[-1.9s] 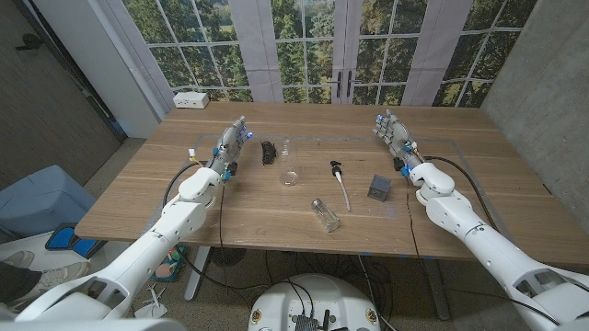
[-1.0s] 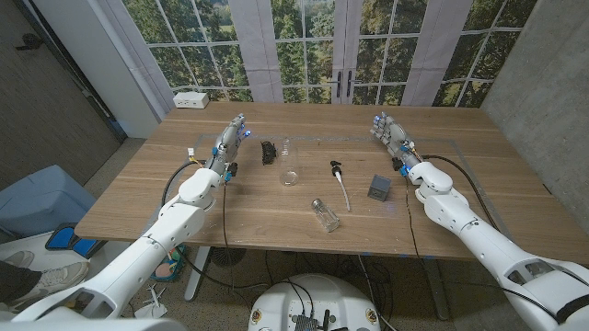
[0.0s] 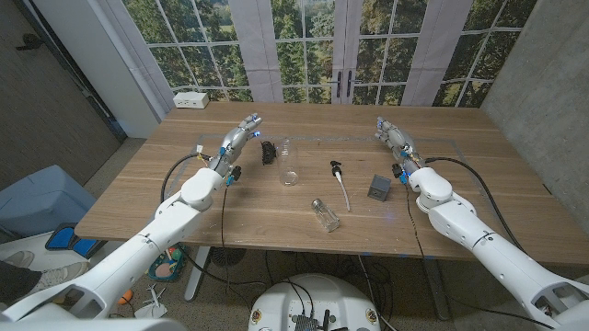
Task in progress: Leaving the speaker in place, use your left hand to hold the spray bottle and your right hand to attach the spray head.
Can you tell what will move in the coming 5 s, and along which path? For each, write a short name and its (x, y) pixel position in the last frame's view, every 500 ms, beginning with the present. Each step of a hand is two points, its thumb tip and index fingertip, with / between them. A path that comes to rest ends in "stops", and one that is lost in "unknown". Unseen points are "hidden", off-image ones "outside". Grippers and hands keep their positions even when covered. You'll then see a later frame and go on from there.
left robot hand: (259, 133)/(260, 119) (268, 138)/(265, 121) (276, 143)/(270, 124) (285, 148)/(275, 127) (291, 155)/(283, 131) (296, 162)/(291, 138) (299, 169)/(298, 150) (292, 166)/(297, 153) stops
right robot hand: (375, 135)/(379, 120) (377, 137)/(378, 123) (379, 139)/(377, 125) (380, 141)/(375, 127) (384, 143)/(379, 128) (385, 143)/(380, 130) (385, 142)/(378, 129) (374, 137)/(371, 131) (365, 138)/(371, 134) (358, 142)/(366, 137) (351, 147)/(361, 140)

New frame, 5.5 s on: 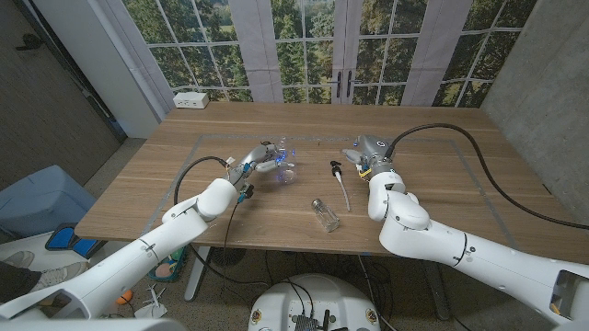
black spray head with tube: (340, 180) (340, 180) (340, 180) (340, 180) (340, 180) (340, 180) (341, 178) (350, 171) (352, 174) (351, 168) (350, 156)
dark gray cube speaker: hidden hidden hidden (379, 188) (379, 188) (379, 188) (379, 188) (406, 169) (410, 163) stops
right robot hand: (343, 151)/(355, 143) (339, 157)/(350, 151) (336, 162)/(346, 157) (333, 166)/(343, 163) (331, 169)/(341, 166) (329, 172)/(339, 168) (329, 174)/(337, 168) (330, 175)/(337, 167) (334, 173)/(340, 166) (336, 165)/(342, 157) (338, 153)/(342, 144)

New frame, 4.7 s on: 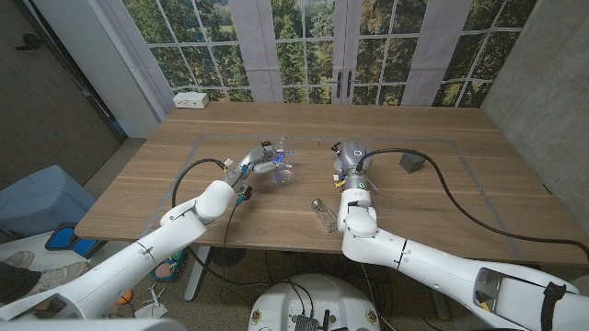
clear plastic bottle: (283, 162) (285, 162) (286, 162) (287, 162) (289, 162) (290, 162) (292, 162) (294, 162) (296, 162) (299, 163) (304, 164)
black spray head with tube: (351, 163) (349, 153) (349, 144) (348, 136) (347, 126) (344, 118) (341, 110) (337, 105) (331, 103) (326, 100) (318, 100)
left robot hand: (291, 165)/(292, 153) (292, 166)/(293, 153) (294, 166)/(294, 154) (294, 165)/(295, 153) (296, 165)/(297, 152) (297, 165)/(298, 151) (298, 165)/(299, 151) (299, 166)/(301, 151) (302, 168)/(304, 153) (305, 170)/(307, 154) (309, 172)/(312, 155)
right robot hand: (337, 160)/(342, 152) (339, 149)/(343, 141) (341, 141)/(346, 134) (343, 131)/(348, 126) (342, 119)/(349, 115) (341, 111)/(347, 106) (340, 103)/(346, 97) (336, 97)/(343, 91) (330, 94)/(337, 88) (324, 91)/(331, 85) (315, 90)/(324, 84)

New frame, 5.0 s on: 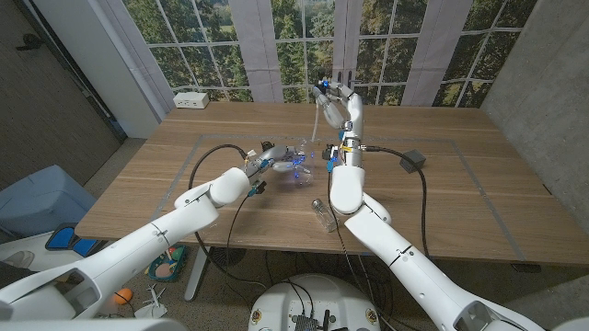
black spray head with tube: (318, 100) (313, 99) (311, 102) (311, 108) (311, 115) (312, 123) (312, 130) (310, 134) (309, 138) (309, 140) (310, 143)
right robot hand: (315, 90)/(324, 84) (310, 89)/(318, 83) (308, 92)/(316, 87) (309, 99)/(316, 94) (310, 106)/(317, 101) (311, 115)/(318, 110) (311, 125)/(318, 119) (309, 131)/(315, 123) (307, 135)/(314, 126) stops

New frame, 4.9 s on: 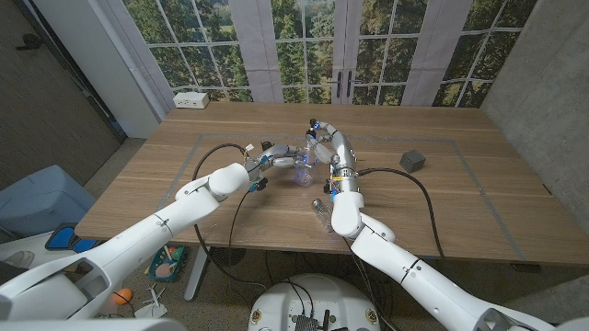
right robot hand: (308, 137)/(316, 124) (308, 136)/(318, 125) (312, 132)/(323, 124) (316, 128)/(328, 120) (319, 125)/(327, 117) (317, 124)/(323, 116) (313, 126)/(316, 117) (312, 125)/(317, 120) (317, 122)/(322, 124) (323, 119)/(327, 127) (329, 116)/(331, 129)

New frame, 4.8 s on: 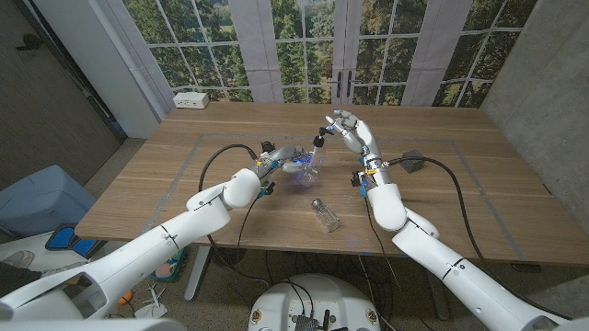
right robot hand: (327, 118)/(329, 128) (332, 114)/(332, 131) (335, 113)/(334, 131) (338, 113)/(337, 130) (341, 112)/(339, 129) (331, 116)/(331, 130) (322, 119)/(323, 132) (316, 120)/(317, 131) (316, 119)/(316, 127) (323, 116)/(322, 125) (331, 113)/(329, 124)

